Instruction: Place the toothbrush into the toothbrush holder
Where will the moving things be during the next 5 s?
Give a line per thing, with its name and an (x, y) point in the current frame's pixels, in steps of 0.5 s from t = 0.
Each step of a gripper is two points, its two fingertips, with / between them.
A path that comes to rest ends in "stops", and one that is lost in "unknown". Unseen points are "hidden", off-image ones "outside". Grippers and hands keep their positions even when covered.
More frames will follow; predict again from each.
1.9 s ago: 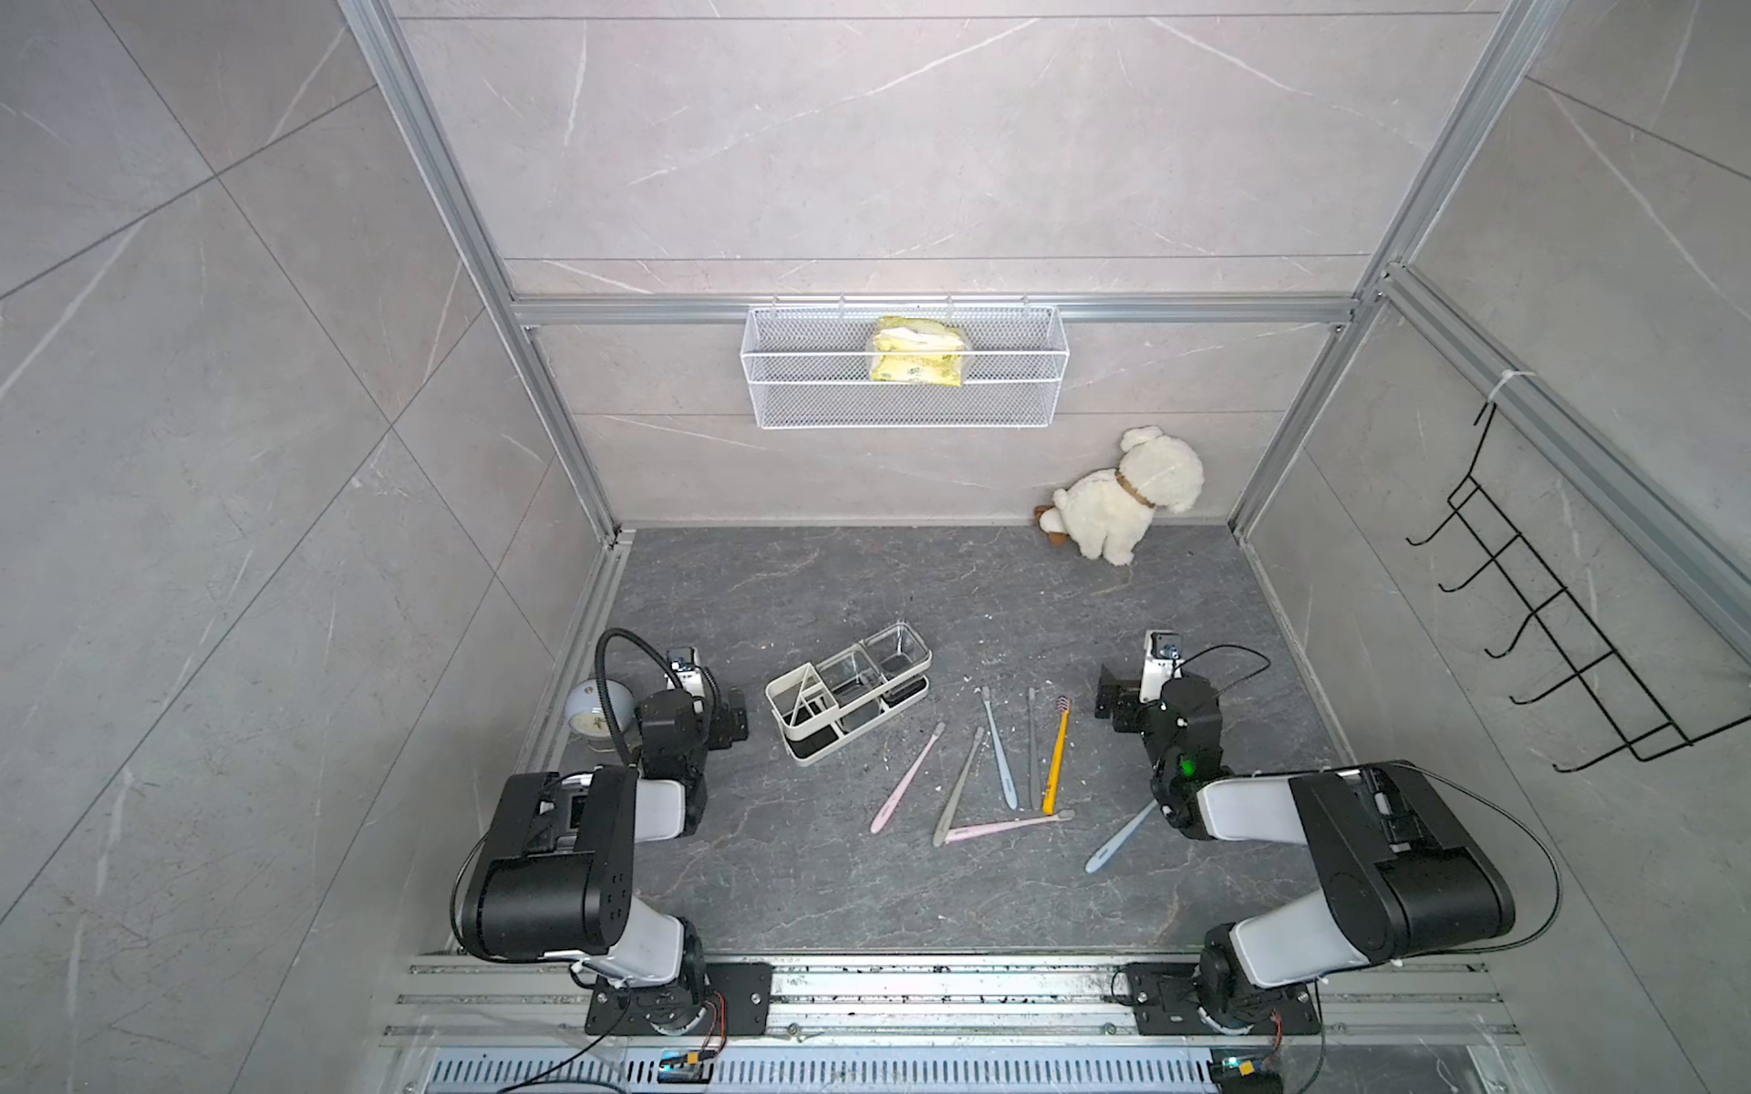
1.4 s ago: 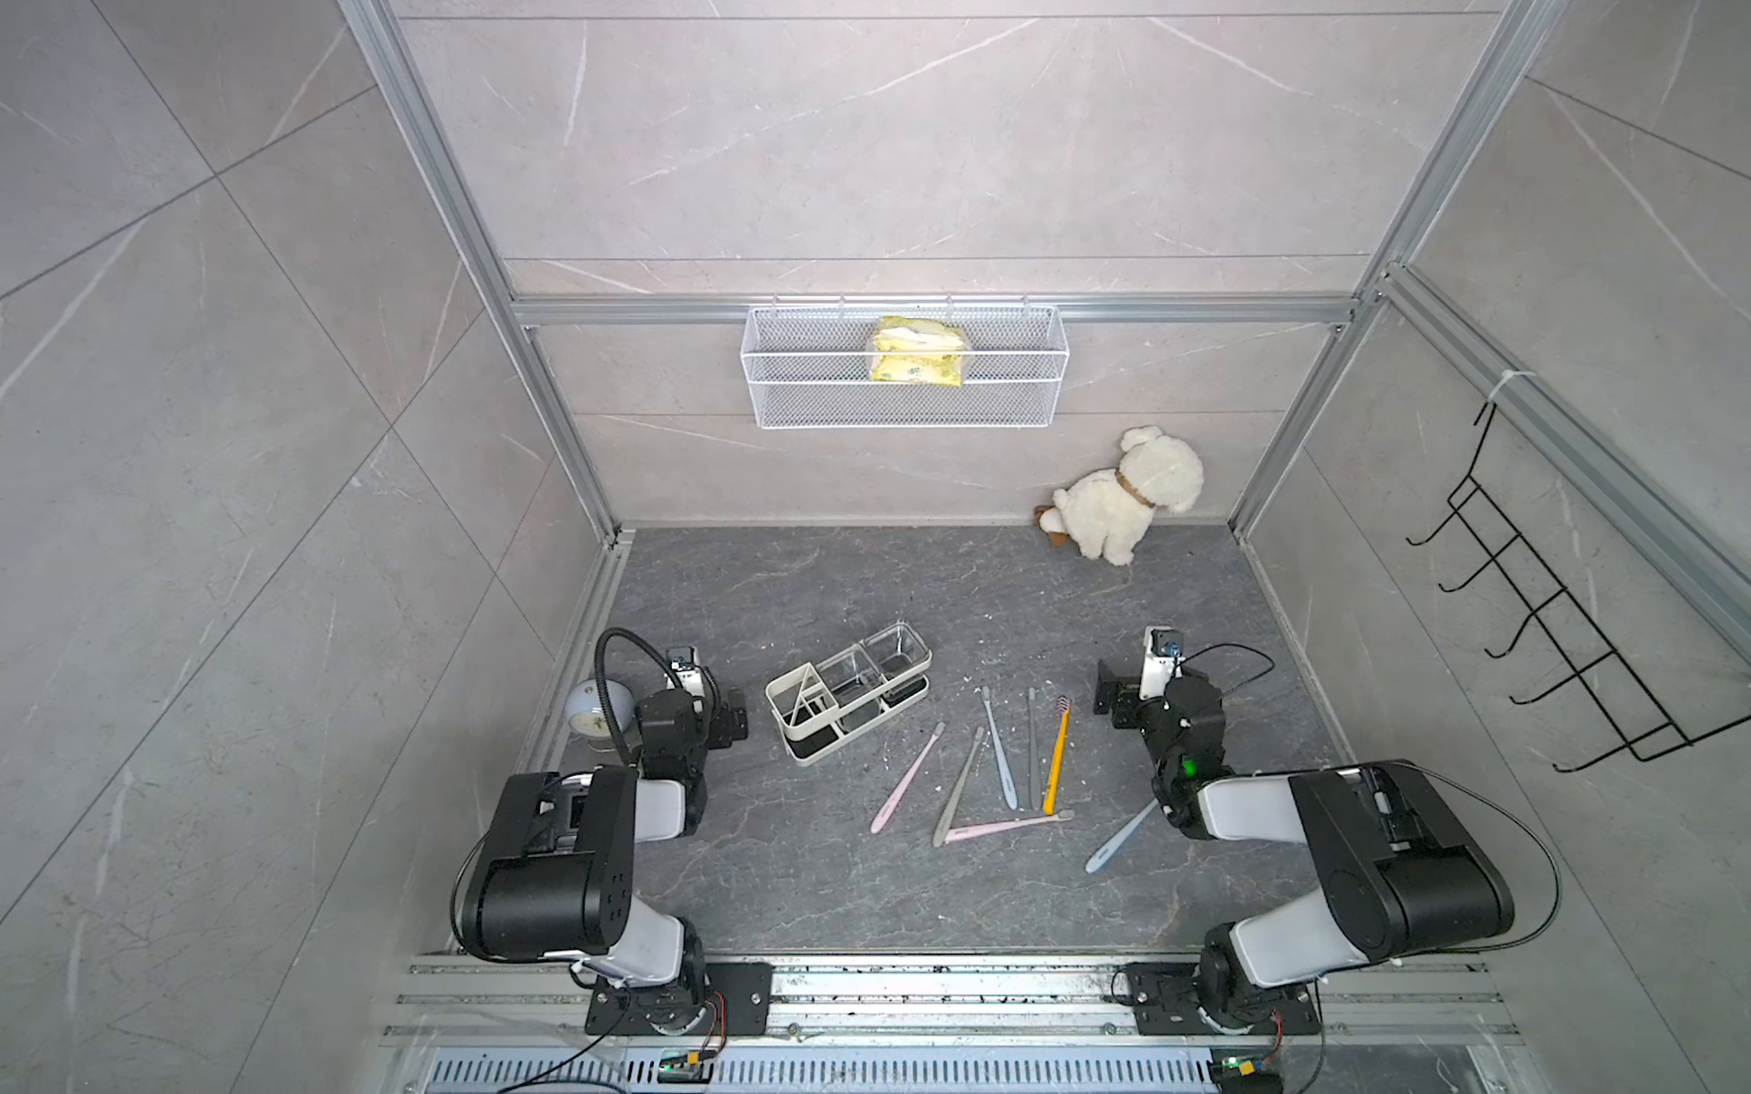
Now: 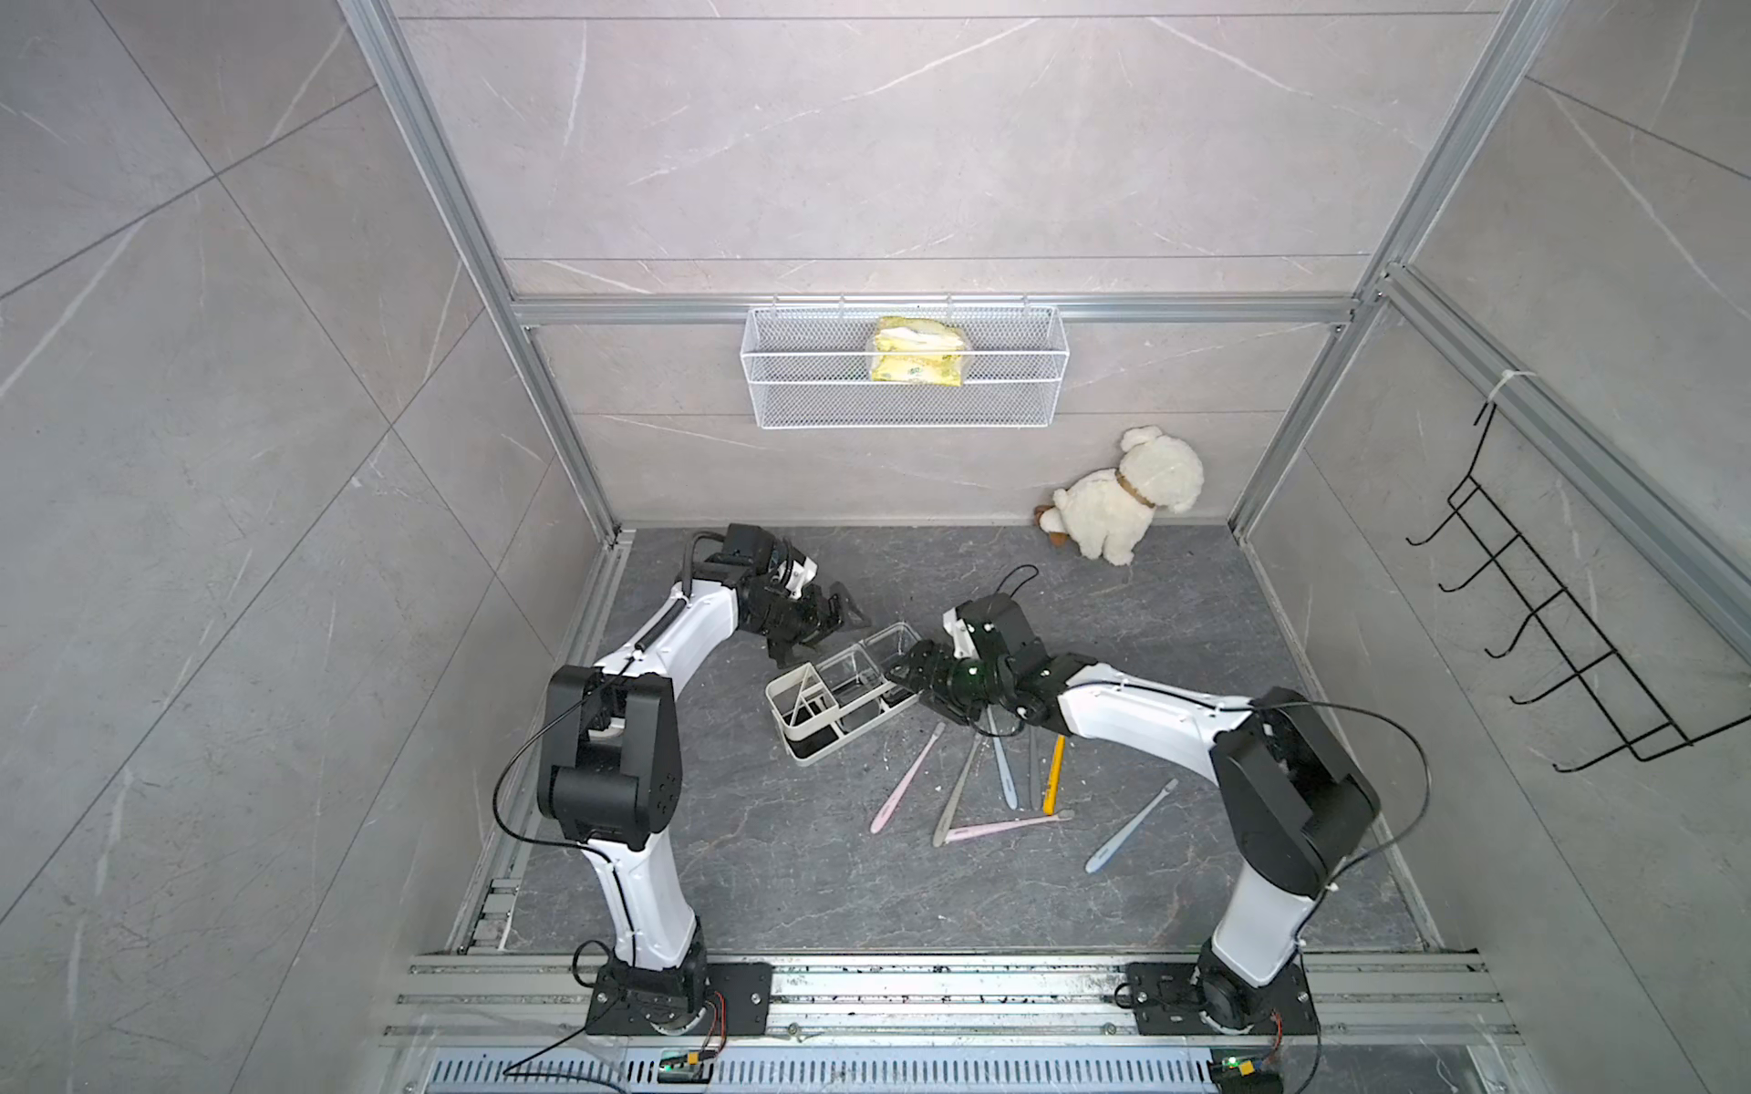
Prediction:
robot's left gripper: (826, 652)/(868, 624) (839, 699)/(878, 666) (828, 670)/(869, 641) (841, 664)/(881, 636) (806, 661)/(856, 632) (809, 755)/(869, 745) (806, 768)/(868, 759) (800, 765)/(862, 755) (801, 768)/(863, 759) (829, 750)/(889, 743) (899, 723)/(955, 709)
robot's right gripper: (885, 673)/(919, 696) (848, 626)/(879, 643) (892, 705)/(925, 719) (865, 734)/(899, 744) (901, 764)/(943, 769) (931, 801)/(979, 793) (949, 804)/(992, 794) (941, 796)/(965, 793) (956, 804)/(966, 803) stops

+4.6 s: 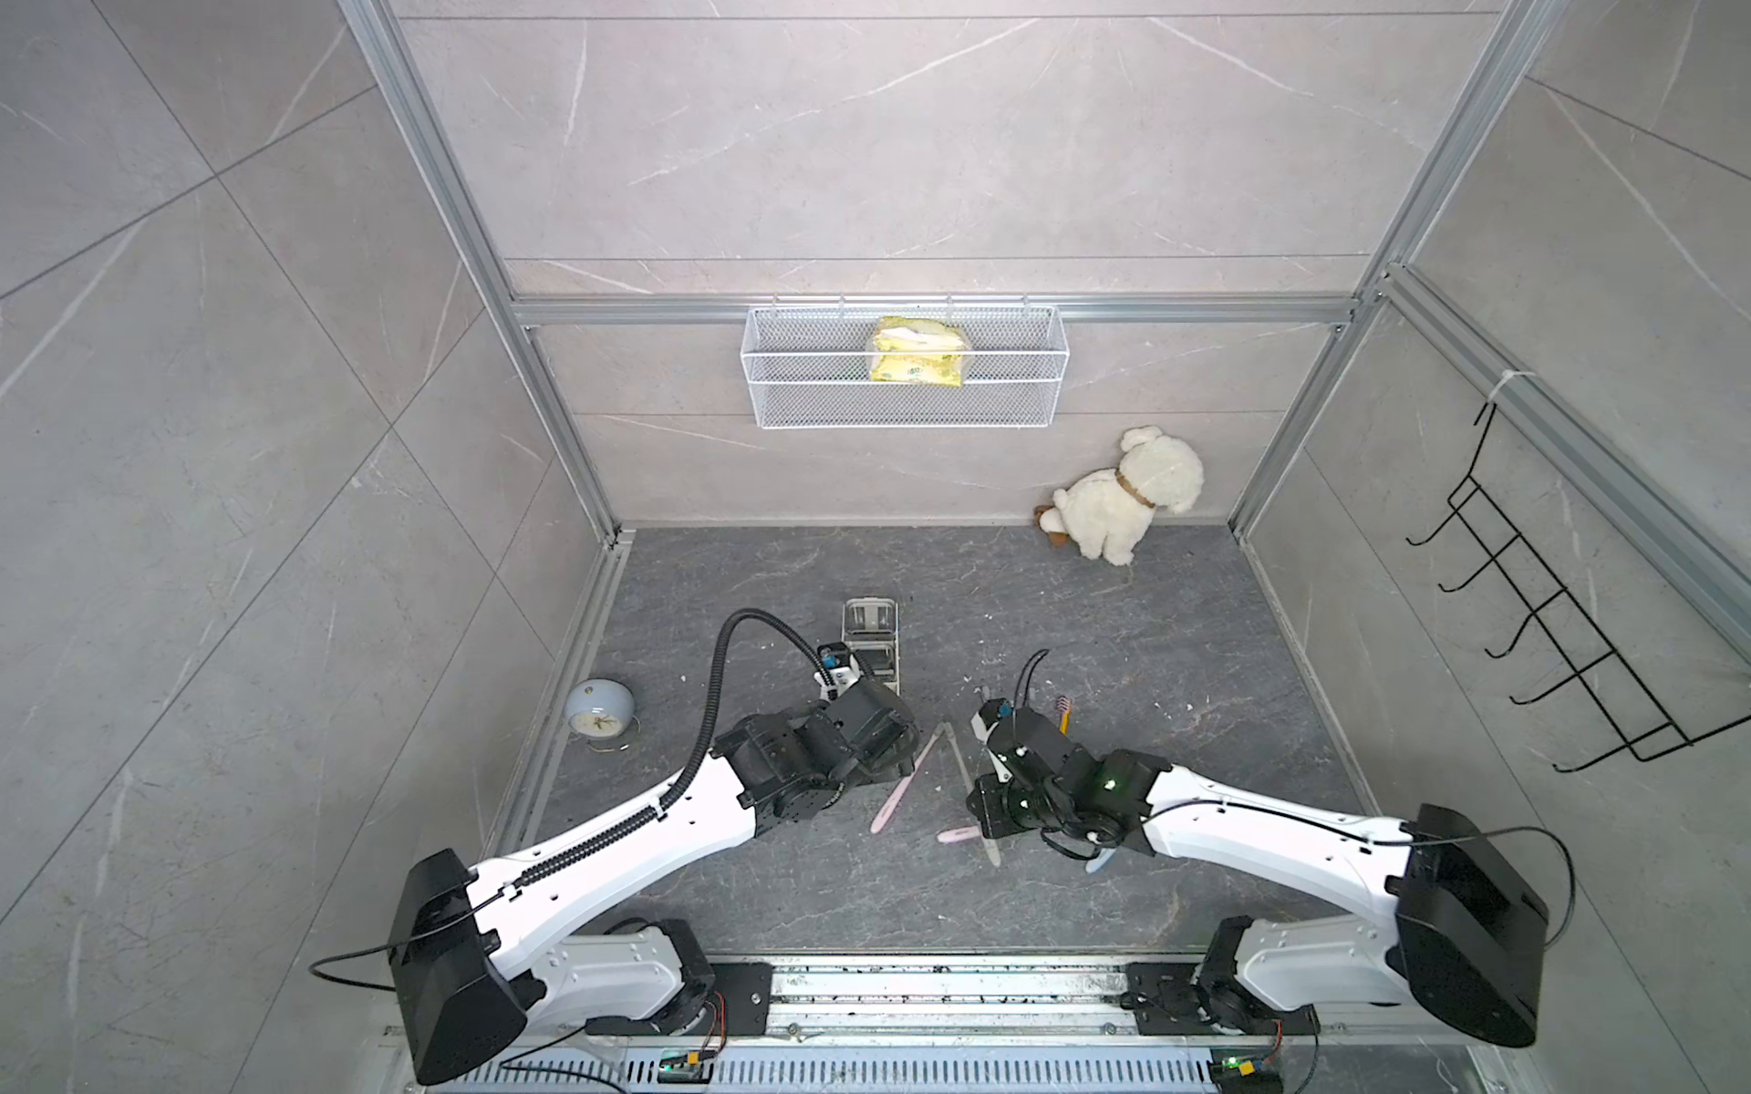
robot's left gripper: (840, 744)/(900, 735) (907, 723)/(961, 708) (929, 711)/(950, 703) (915, 700)/(917, 699) (899, 559)/(902, 559) (884, 569)/(887, 570) (874, 614)/(877, 614) (867, 621)/(888, 620) (867, 619)/(930, 623) (835, 634)/(909, 622) (833, 698)/(904, 687)
robot's right gripper: (969, 804)/(977, 802) (957, 795)/(964, 792) (954, 795)/(960, 793) (951, 801)/(990, 784) (961, 807)/(1005, 790) (960, 801)/(1005, 782) (964, 805)/(1010, 786) (971, 808)/(1017, 790) (985, 812)/(1035, 793) (965, 725)/(1013, 715) (989, 764)/(1009, 760)

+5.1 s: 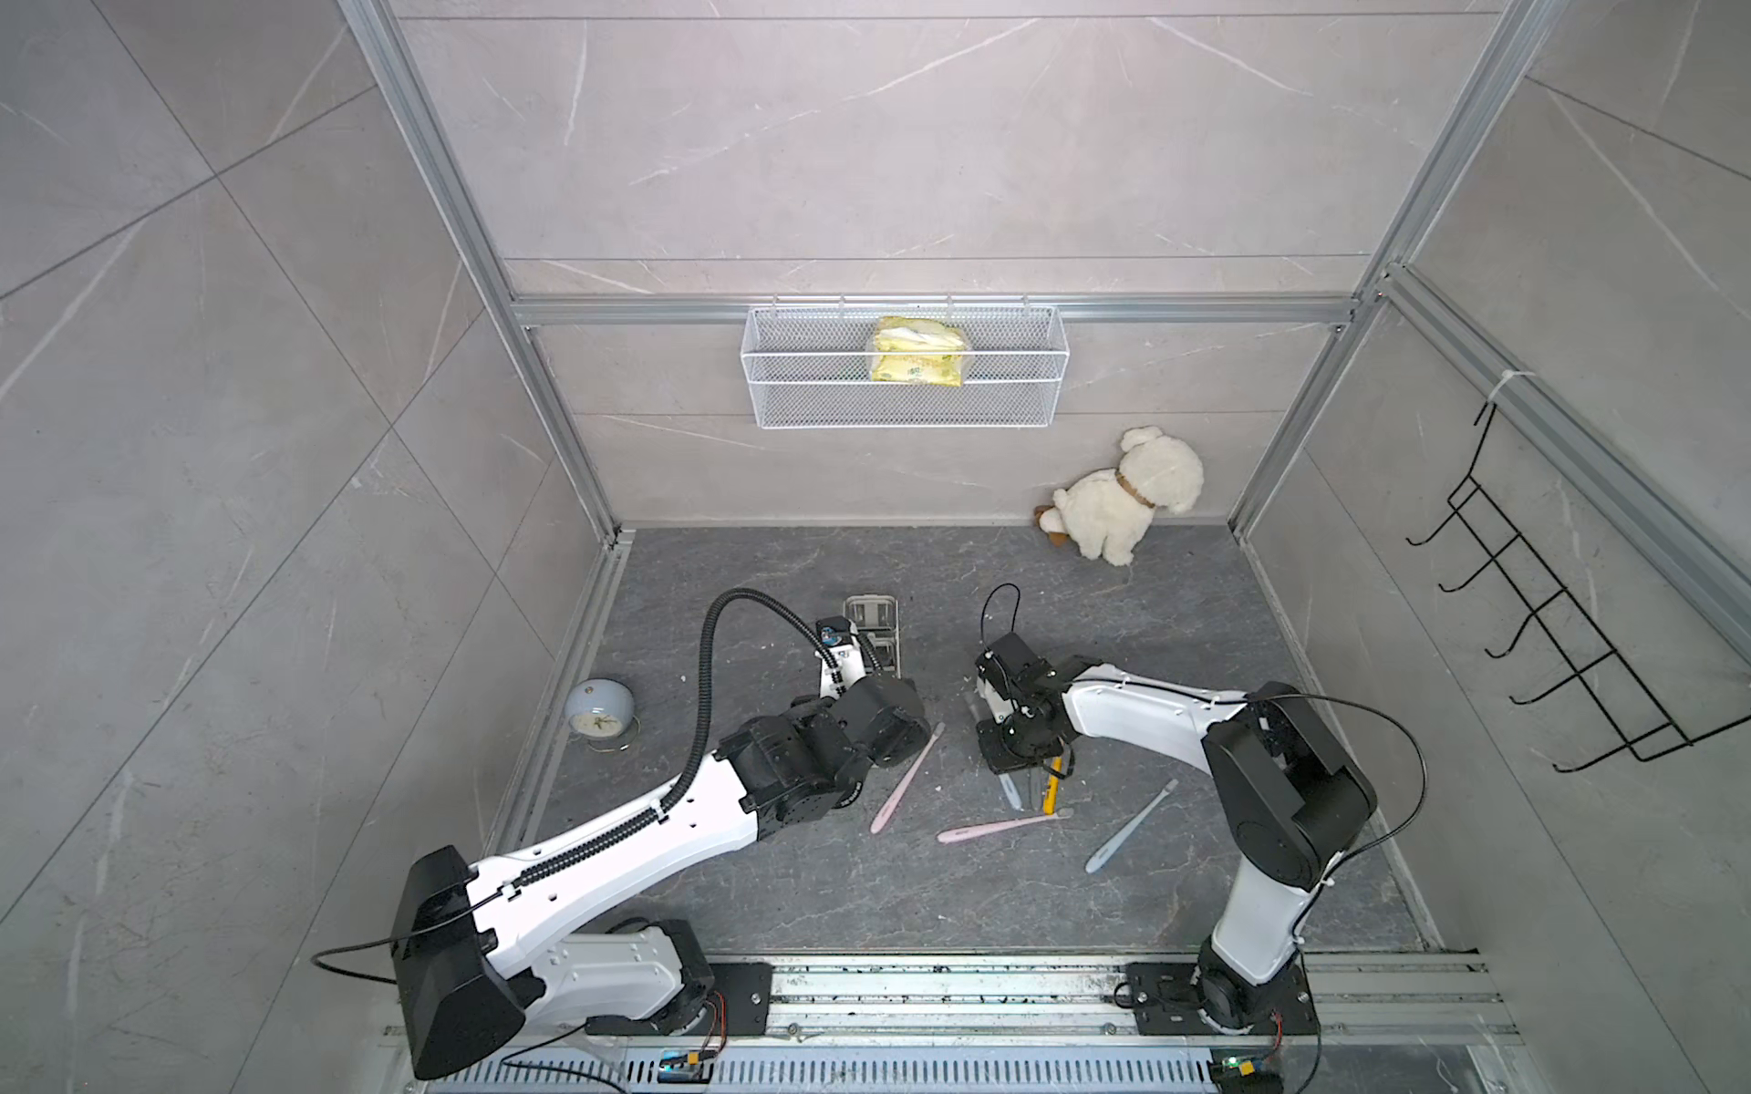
yellow toothbrush: (1056, 758) (1056, 758) (1056, 758) (1056, 757) (1056, 749) (1056, 723) (1054, 707) (1046, 713) (1038, 719) (1007, 726) (996, 745)
robot's left gripper: (836, 700)/(906, 689) (853, 710)/(921, 698) (849, 724)/(916, 707) (840, 745)/(905, 724) (859, 752)/(924, 734) (856, 749)/(920, 731) (861, 749)/(926, 732) (861, 746)/(925, 729) (872, 748)/(937, 732) (923, 705)/(981, 676) (961, 678)/(982, 667)
robot's right gripper: (993, 764)/(1002, 762) (994, 775)/(1006, 773) (1018, 792)/(1071, 786) (1031, 758)/(1072, 761) (1046, 746)/(1060, 747) (1029, 724)/(1066, 726) (1028, 733)/(1061, 736) (1046, 737)/(1056, 738) (1041, 743)/(1050, 743) (1001, 761)/(1008, 760) (996, 780)/(1002, 779)

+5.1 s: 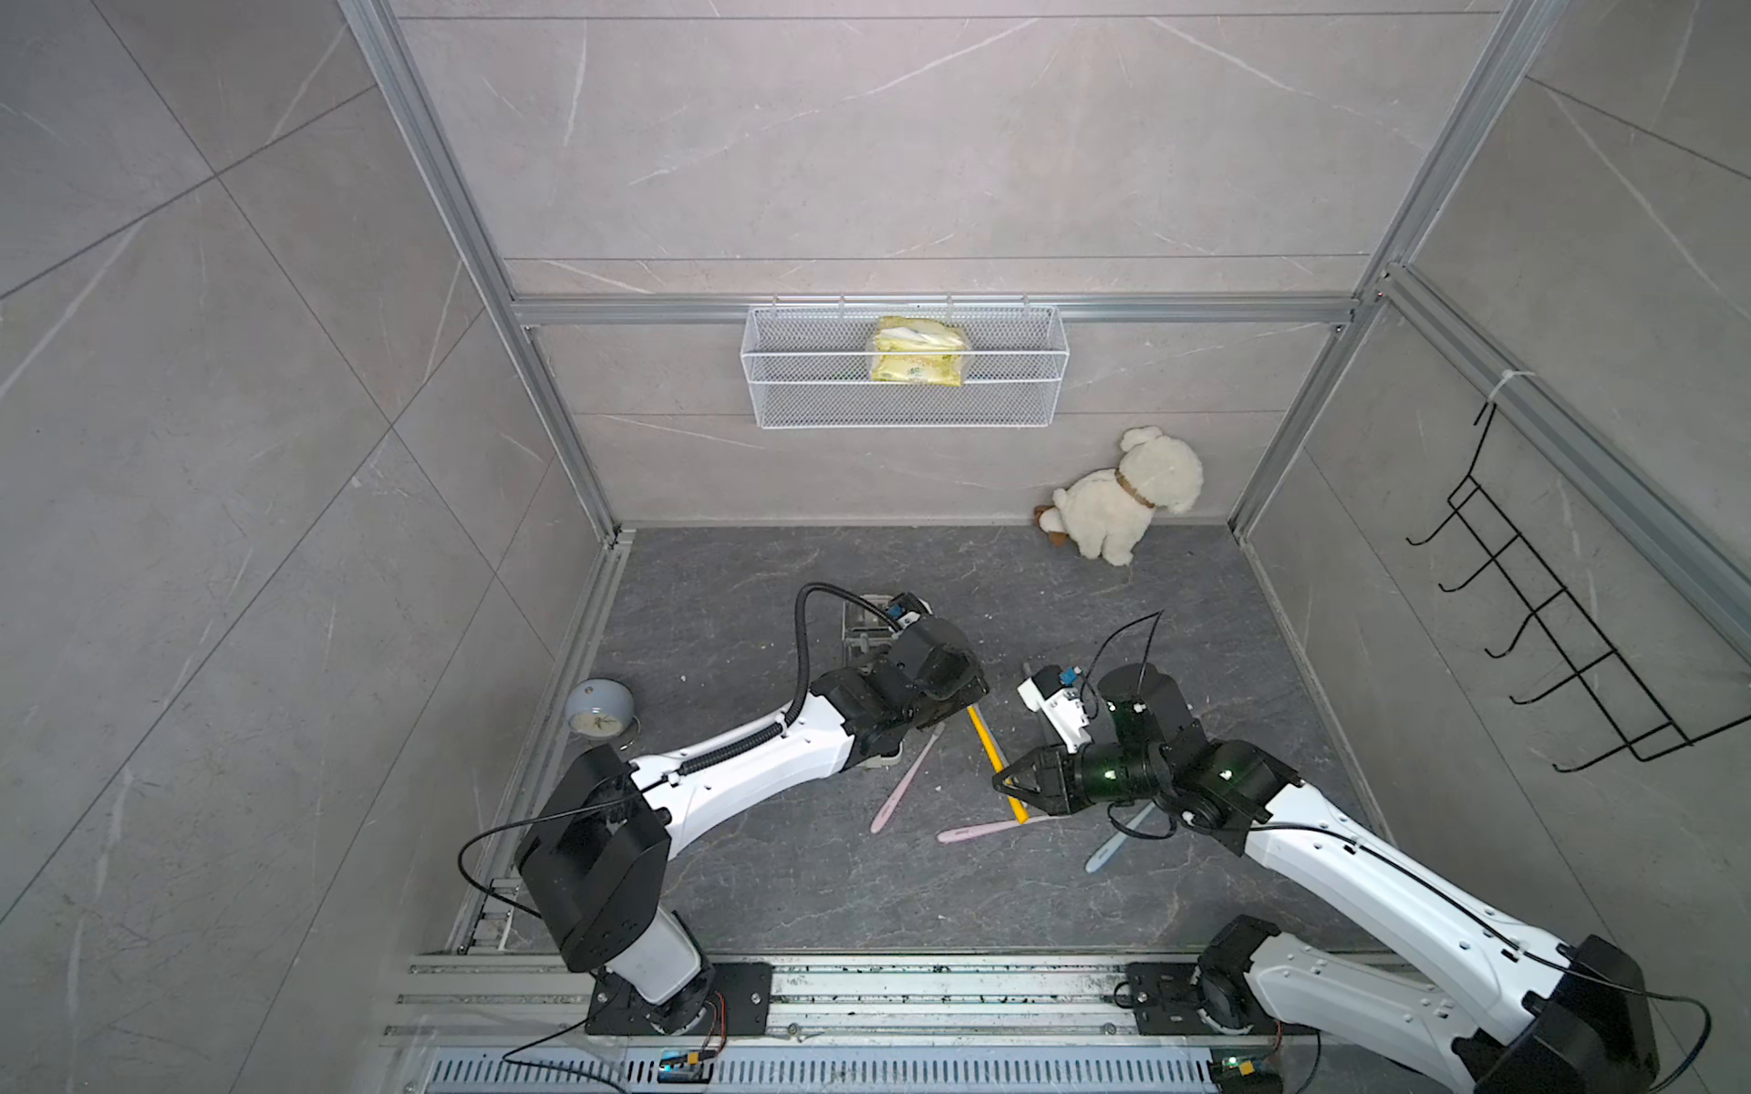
yellow toothbrush: (993, 749) (990, 749) (985, 749) (985, 749) (982, 750) (980, 755) (971, 744) (928, 676) hidden hidden hidden
robot's left gripper: (969, 673)/(976, 669) (960, 680)/(985, 667) (956, 681)/(974, 673) (957, 682)/(975, 673) (957, 687)/(978, 677) (961, 692)/(979, 684) (961, 692)/(965, 690) (907, 603)/(911, 602) (912, 554)/(916, 555) (904, 569)/(908, 570) (895, 571)/(899, 572)

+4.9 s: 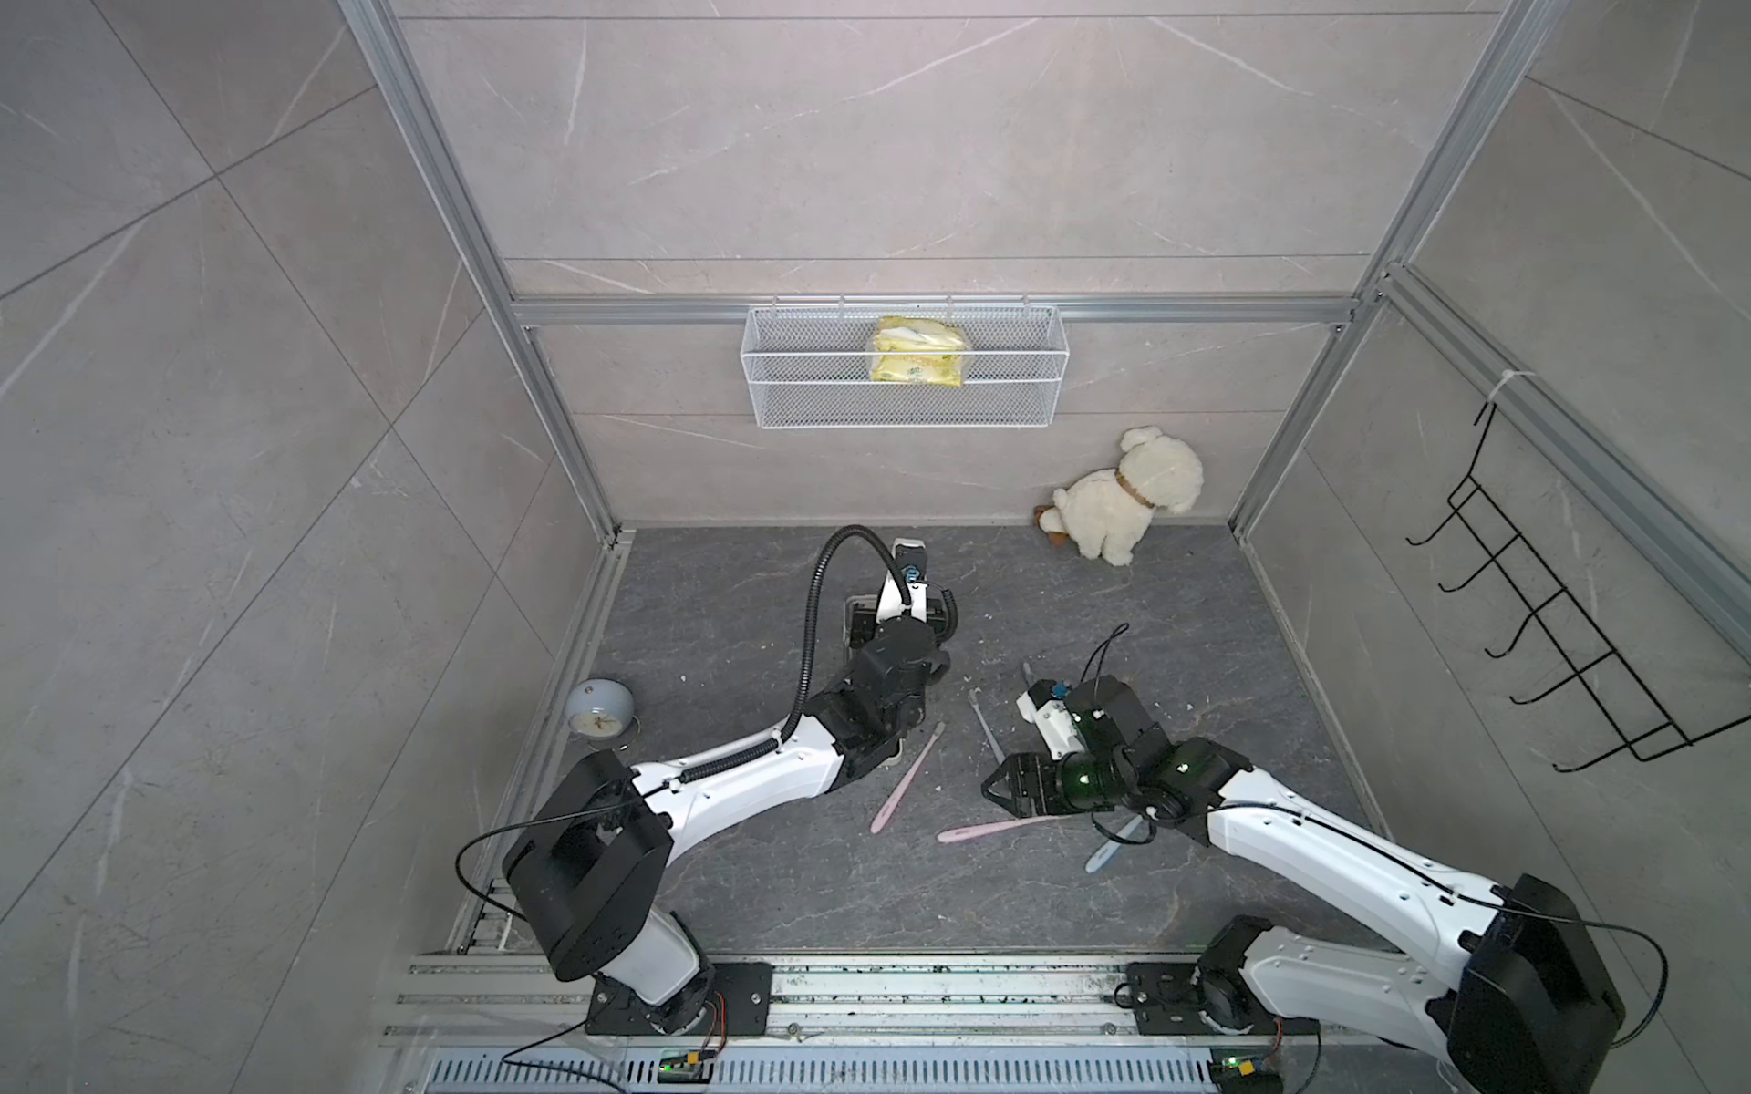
robot's left gripper: (896, 571)/(901, 572) (897, 573)/(901, 574) (897, 574)/(901, 574) (891, 587)/(895, 587) (901, 615)/(905, 615) (899, 625)/(903, 626) (903, 639)/(907, 639) (891, 642)/(914, 644) (878, 631)/(934, 633) (813, 685)/(877, 675) (810, 724)/(871, 712)

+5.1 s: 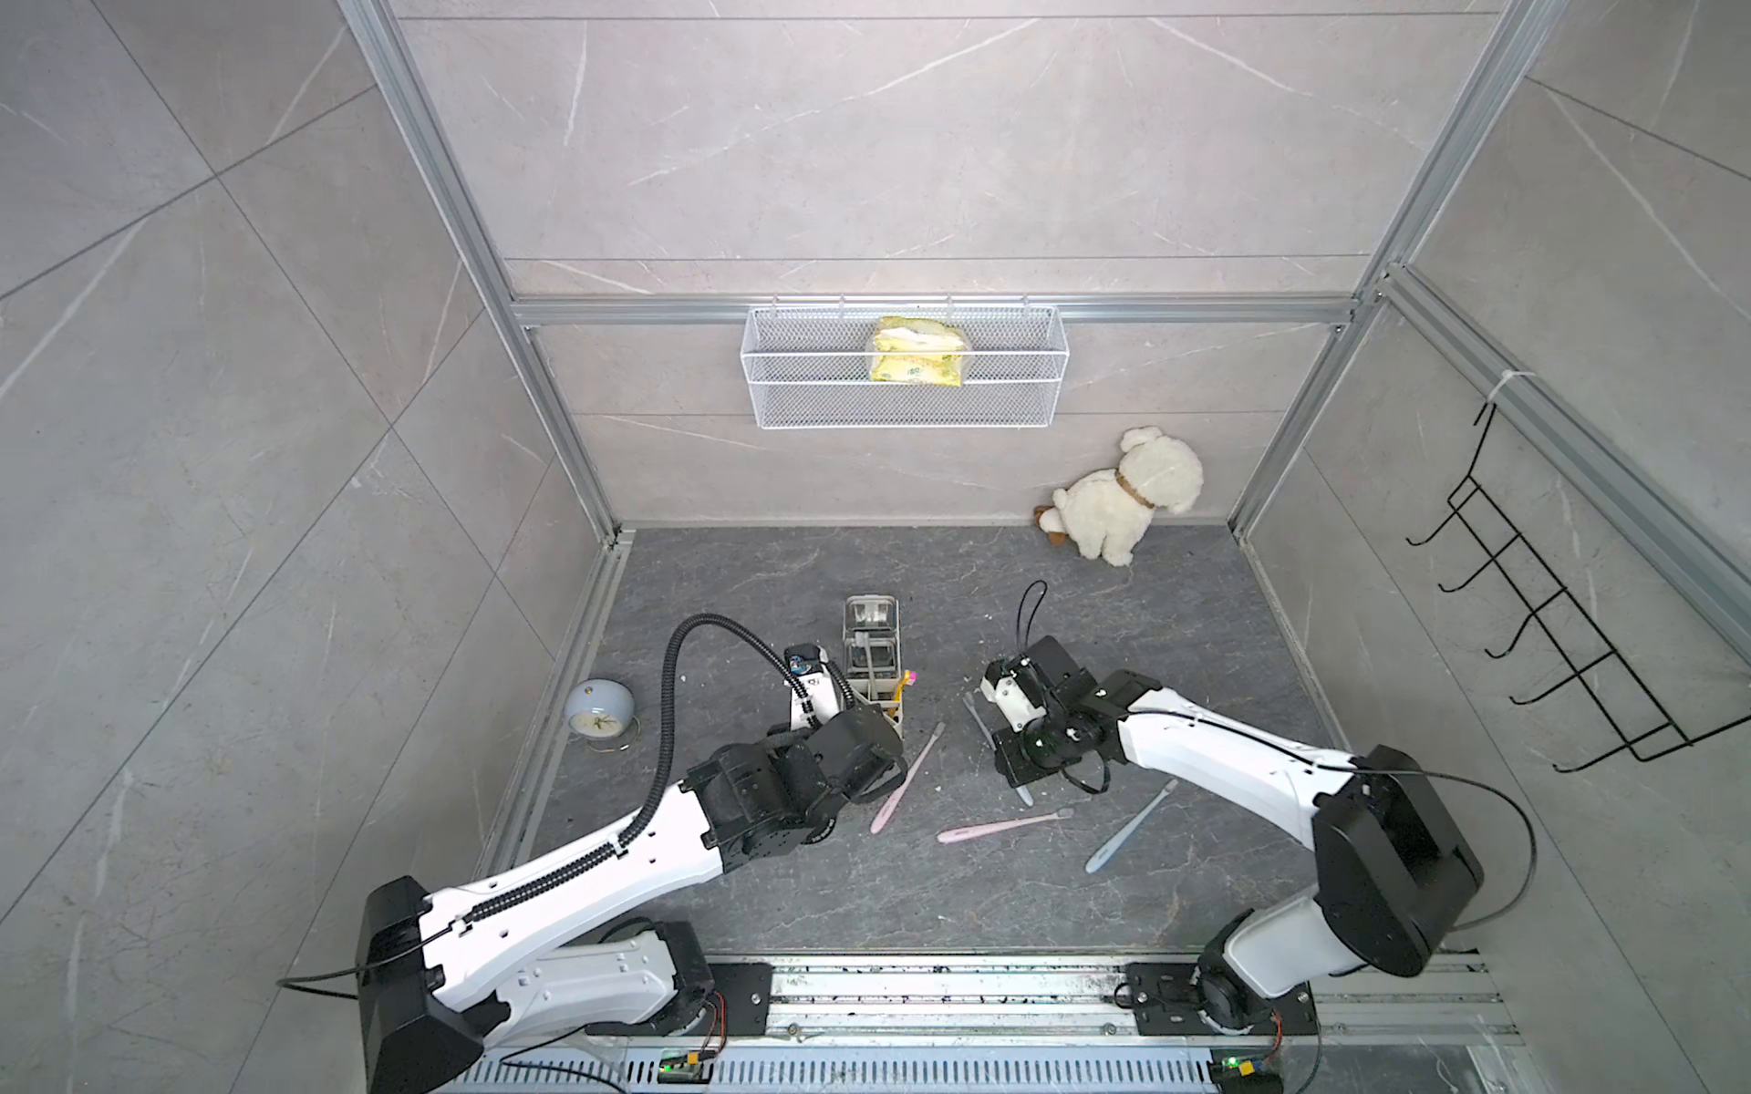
light blue toothbrush: (999, 749) (999, 752) (999, 755) (998, 755) (978, 743) (917, 740) (919, 736) (922, 733) (936, 719) (939, 712) (942, 706)
robot's left gripper: (813, 725)/(874, 713) (849, 722)/(908, 710) (852, 725)/(908, 713) (853, 728)/(908, 715) (875, 725)/(934, 713) (904, 699)/(961, 684) (889, 697)/(948, 682) (849, 710)/(909, 696) (825, 721)/(885, 704) stops
robot's right gripper: (997, 768)/(1003, 766) (985, 791)/(1026, 774) (1008, 779)/(1020, 775) (1005, 785)/(1014, 783) (999, 773)/(1007, 771) (995, 772)/(1006, 770) (942, 754)/(985, 750) (922, 712)/(957, 714) (958, 685)/(972, 684) (946, 690)/(986, 695) (952, 644)/(966, 644)

